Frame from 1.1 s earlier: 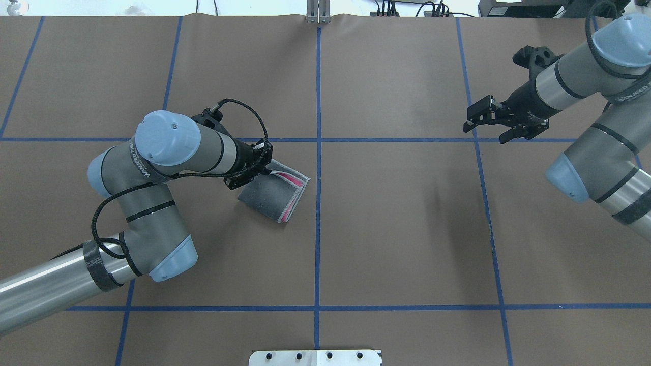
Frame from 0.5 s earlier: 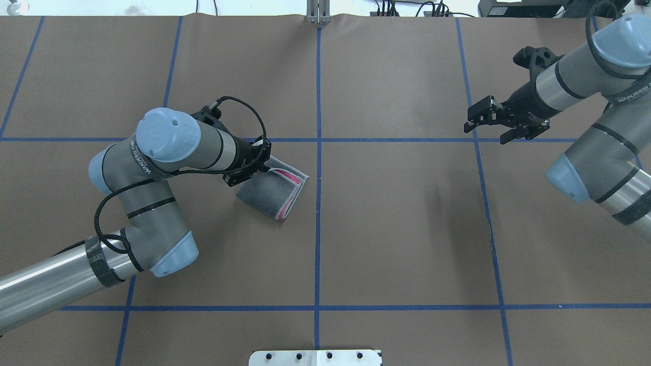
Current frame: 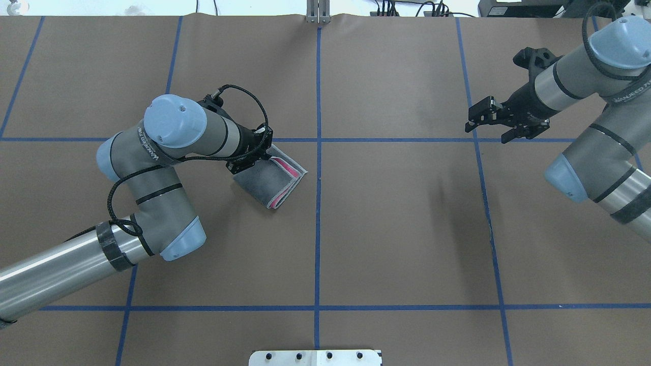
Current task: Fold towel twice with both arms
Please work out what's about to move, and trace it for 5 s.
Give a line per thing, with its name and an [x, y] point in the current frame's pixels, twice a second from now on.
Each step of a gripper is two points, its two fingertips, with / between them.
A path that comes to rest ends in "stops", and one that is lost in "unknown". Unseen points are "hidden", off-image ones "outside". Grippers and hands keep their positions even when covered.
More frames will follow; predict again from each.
robot's left gripper: [268, 156]/[269, 155] [267, 150]/[283, 130] [265, 140]/[286, 111] [262, 143]/[283, 115] [263, 147]/[284, 119] [264, 141]/[286, 113] [234, 102]/[259, 75] [139, 66]/[172, 51] [31, 50]/[69, 51] outside outside
robot's right gripper: [467, 130]/[501, 140] [468, 131]/[501, 140] [467, 131]/[500, 141] [467, 131]/[500, 141] [468, 132]/[502, 142] [467, 130]/[500, 140] [473, 119]/[506, 129] [500, 109]/[535, 118] [582, 101]/[619, 101] outside outside

